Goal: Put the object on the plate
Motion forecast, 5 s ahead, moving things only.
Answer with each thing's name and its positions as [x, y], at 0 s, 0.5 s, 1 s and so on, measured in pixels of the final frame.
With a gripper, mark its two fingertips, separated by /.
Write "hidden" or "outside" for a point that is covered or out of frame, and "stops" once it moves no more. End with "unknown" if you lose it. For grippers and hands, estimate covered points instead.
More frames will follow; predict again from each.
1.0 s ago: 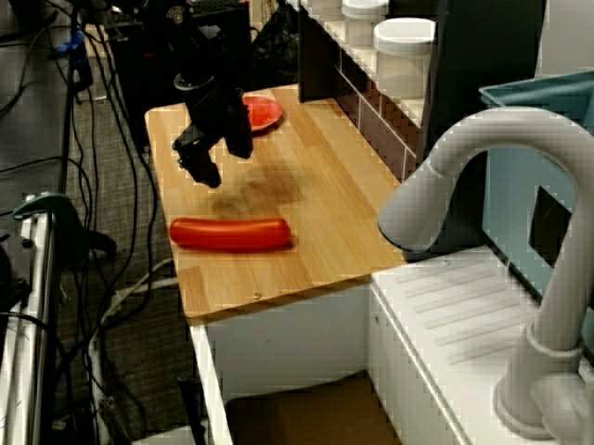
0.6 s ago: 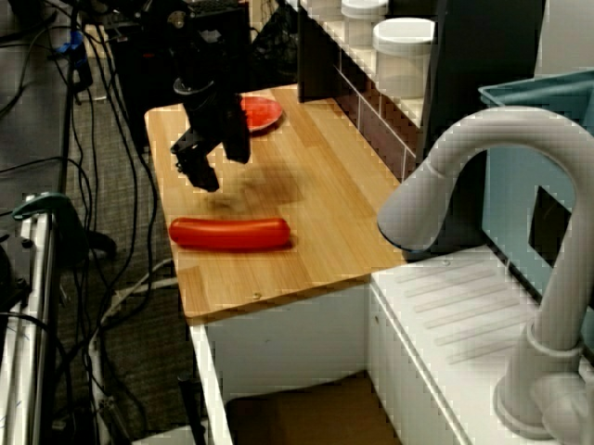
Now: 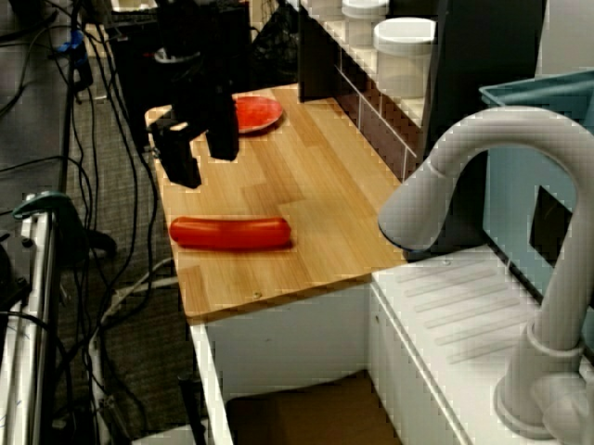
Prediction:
red toy sausage: [230, 234] [230, 234] [230, 234] [230, 231] [231, 227] [215, 159] [222, 138] [229, 117] [237, 96] [235, 102] [234, 107]
black robot gripper: [192, 184]/[226, 158] [211, 219]/[230, 187] [228, 234]/[241, 199] [232, 253]/[243, 221] [234, 252]/[243, 222] [215, 179]/[224, 154] [224, 157]/[228, 135] [233, 136]/[233, 116] [242, 114]/[238, 97] [242, 117]/[237, 100] [242, 119]/[237, 102]

